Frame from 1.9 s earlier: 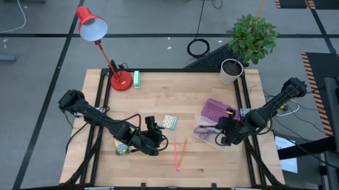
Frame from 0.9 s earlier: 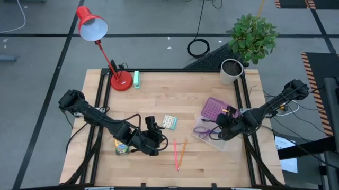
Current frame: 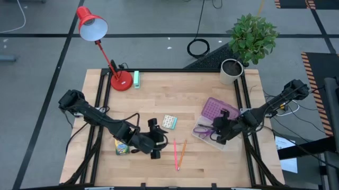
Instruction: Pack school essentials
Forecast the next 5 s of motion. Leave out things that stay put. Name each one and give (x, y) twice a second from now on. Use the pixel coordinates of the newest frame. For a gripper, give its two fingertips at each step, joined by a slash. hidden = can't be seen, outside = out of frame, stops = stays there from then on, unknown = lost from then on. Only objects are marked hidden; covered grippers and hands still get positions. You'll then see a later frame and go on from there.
orange pencil: (182, 155) (182, 155) (182, 155) (182, 155) (182, 156) (183, 157) (185, 159) (188, 155) (191, 151) (200, 145) (207, 137)
robot's left gripper: (168, 133)/(169, 143) (168, 136)/(168, 146) (167, 138)/(167, 148) (164, 144)/(164, 154) stops
robot's right gripper: (210, 129)/(211, 125) (194, 144)/(193, 140) (182, 160)/(180, 156) (183, 161)/(179, 153) (183, 158)/(180, 154) (183, 159)/(182, 158) (184, 160)/(183, 159) (182, 158)/(182, 158) (190, 151)/(189, 150) (197, 147)/(197, 146) (204, 137)/(204, 136)

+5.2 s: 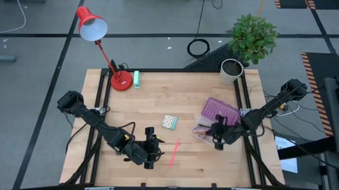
robot's left gripper: (165, 142)/(165, 152) (165, 142)/(165, 152) (165, 142)/(165, 152) (166, 141)/(166, 152) (166, 141)/(166, 152) (165, 142)/(166, 152) (171, 147)/(171, 156) (168, 148)/(170, 157) (159, 154)/(161, 162) (160, 153)/(162, 161) (155, 154)/(157, 163)
robot's right gripper: (205, 134)/(206, 133) (207, 133)/(207, 132) (210, 134)/(210, 134) (209, 136)/(209, 135) (208, 139)/(208, 137) (206, 138)/(205, 135) (198, 139)/(197, 136) (186, 147)/(185, 144) (175, 158)/(173, 154) stops

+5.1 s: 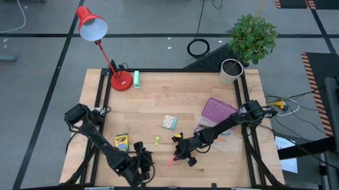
pink pen: (176, 154) (177, 156) (178, 156) (178, 156) (178, 155) (179, 154) (182, 152) (191, 145) (202, 134) (208, 129) (209, 129)
robot's left gripper: (153, 153)/(155, 162) (143, 150)/(146, 158) (145, 149)/(148, 157) (147, 150)/(150, 158) (148, 150)/(150, 158) (148, 150)/(150, 158) (148, 150)/(150, 158) (148, 150)/(151, 159) (151, 146)/(154, 155) (153, 143)/(156, 152) (153, 142)/(157, 151)
robot's right gripper: (175, 157)/(174, 155) (176, 157)/(175, 157) (177, 158)/(176, 156) (178, 157)/(177, 155) (177, 156)/(177, 156) (176, 156)/(176, 156) (180, 152)/(180, 152) (188, 145)/(188, 144) (199, 134)/(199, 134) (205, 129)/(205, 128) (207, 128)/(207, 128)

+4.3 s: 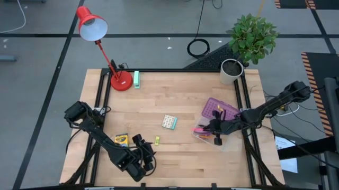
robot's left gripper: (153, 143)/(156, 152) (153, 143)/(156, 152) (153, 142)/(157, 151) (153, 142)/(157, 151) (153, 142)/(157, 151) (153, 142)/(157, 150) (160, 131)/(164, 139) (162, 131)/(164, 139) (166, 133)/(167, 141) (168, 130)/(168, 138) (165, 124)/(165, 133)

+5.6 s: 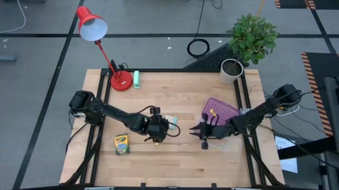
robot's left gripper: (164, 119)/(165, 124) (158, 134)/(159, 139) (160, 125)/(161, 131) (159, 139)/(159, 144) (153, 136)/(159, 144) (156, 138)/(163, 145) (159, 138)/(162, 144) (159, 140)/(161, 144) (156, 139)/(160, 145) (156, 142)/(158, 146) (155, 140)/(157, 145)

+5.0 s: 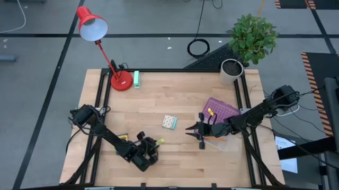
small yellow eraser: (160, 141) (160, 141) (160, 141) (160, 141) (161, 140) (164, 139) (167, 138) (172, 138) (175, 136) stops
robot's left gripper: (155, 140)/(157, 145) (155, 140)/(157, 144) (155, 139)/(157, 142) (156, 140)/(157, 142) (157, 139)/(158, 142) (159, 137)/(160, 140) (164, 138)/(165, 141) (170, 137)/(171, 140) (172, 135)/(173, 138) stops
robot's right gripper: (185, 133)/(185, 129) (185, 133)/(185, 129) (185, 133)/(185, 129) (185, 133)/(185, 129) (185, 133)/(185, 130) (185, 138)/(185, 135) (184, 137)/(183, 133) (181, 139)/(180, 135) (178, 137)/(176, 134) stops

